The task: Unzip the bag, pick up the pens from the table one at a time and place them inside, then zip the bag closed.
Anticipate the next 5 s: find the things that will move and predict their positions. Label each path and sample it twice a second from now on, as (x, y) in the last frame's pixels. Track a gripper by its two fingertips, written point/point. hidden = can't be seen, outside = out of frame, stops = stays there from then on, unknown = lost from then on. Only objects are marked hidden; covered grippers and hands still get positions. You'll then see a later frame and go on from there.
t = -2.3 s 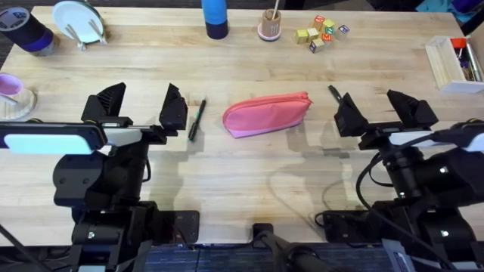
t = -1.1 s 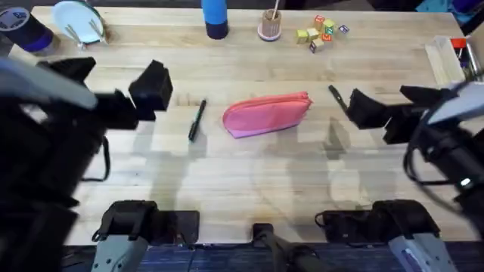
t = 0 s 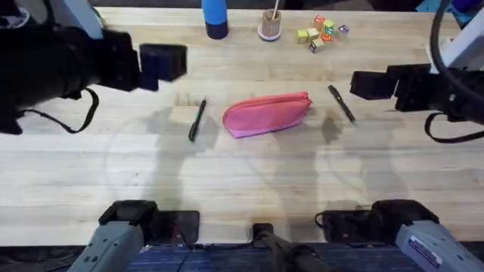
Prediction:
robot's left gripper: (125, 41)/(175, 51) (176, 64)/(211, 98) (194, 69)/(219, 105) (203, 89)/(218, 122) (213, 89)/(223, 119) (237, 99)/(242, 126) (241, 102)/(244, 122) (243, 111)/(243, 111) stops
robot's right gripper: (358, 77)/(401, 76) (358, 77)/(401, 76) (358, 77)/(401, 76) (358, 77)/(401, 76) (358, 77)/(401, 76) (358, 77)/(401, 76) (358, 77)/(401, 76) (358, 77)/(401, 76) (356, 82)/(399, 83) (344, 86)/(382, 86) (317, 83)/(343, 98)

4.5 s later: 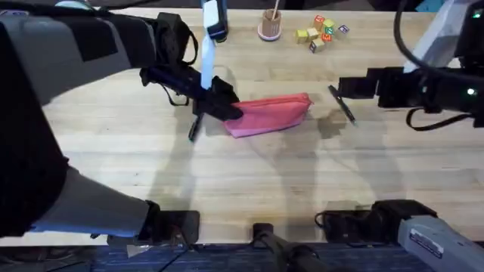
robot's right gripper: (344, 86)/(382, 86) (317, 83)/(343, 98) (330, 78)/(349, 99) (348, 73)/(355, 92) (340, 80)/(344, 100) (331, 82)/(335, 100) (323, 83)/(328, 101) (316, 82)/(324, 97) (306, 85)/(317, 101) (296, 87)/(306, 100) (301, 94)/(301, 94)

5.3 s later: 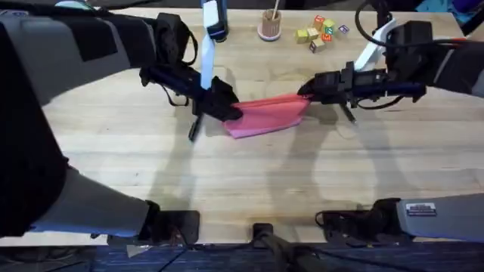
pink zippered pouch: (266, 116) (268, 110) (262, 111) (257, 113) (252, 114) (248, 115) (245, 115) (246, 116) (249, 115) (253, 110) (253, 111)
robot's right gripper: (301, 93)/(301, 93) (300, 80)/(300, 80) (286, 81)/(286, 81) (277, 85)/(277, 85) (259, 85)/(259, 85) (245, 84)/(246, 84) (239, 84)/(239, 84) (221, 96)/(255, 84) (238, 97)/(272, 90) (257, 76)/(292, 70) (258, 79)/(291, 67)

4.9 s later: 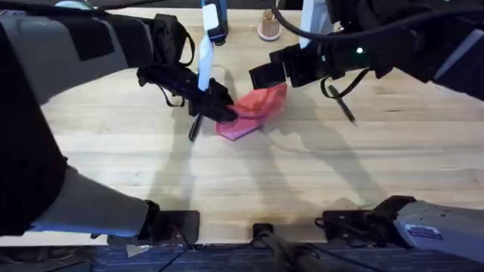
pink zippered pouch: (253, 111) (255, 107) (258, 96) stops
robot's left gripper: (238, 113)/(238, 113) (240, 106)/(240, 106) (242, 89)/(242, 89) (239, 92)/(239, 92) stops
robot's right gripper: (258, 78)/(291, 68) (263, 66)/(297, 51) (275, 69)/(308, 57) (275, 67)/(308, 55) (275, 67)/(307, 56) (268, 74)/(298, 63) (265, 77)/(294, 67) (263, 83)/(290, 74) (275, 79)/(286, 75) (278, 80)/(284, 78) (281, 76)/(284, 75)

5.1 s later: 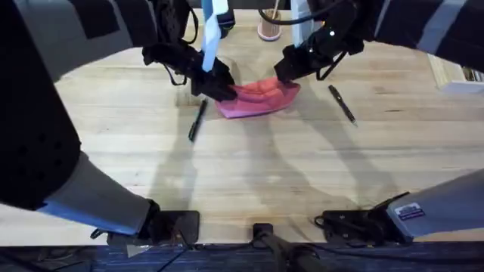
pink zippered pouch: (259, 97) (262, 97) (265, 92) (267, 90) (264, 90) (258, 91) (254, 88) (250, 88) (252, 88) (256, 95) (259, 100)
robot's right gripper: (282, 76)/(284, 75) (287, 72)/(287, 72) (291, 65)/(291, 65) (293, 60)/(293, 60) (280, 65)/(280, 64) (264, 64)/(264, 64) (255, 60)/(255, 60) (236, 60)/(236, 60) (232, 68)/(245, 60) (249, 87)/(278, 76) (275, 88)/(304, 84)

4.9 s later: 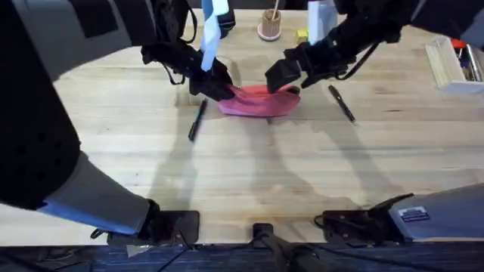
robot's right gripper: (271, 88)/(300, 83) (287, 68)/(320, 62) (272, 79)/(296, 56) (267, 91)/(282, 59) (277, 87)/(294, 53) (276, 97)/(291, 67) (271, 103)/(285, 75) (266, 98)/(278, 74) (263, 103)/(274, 80) (265, 98)/(272, 85) (266, 96)/(270, 88)

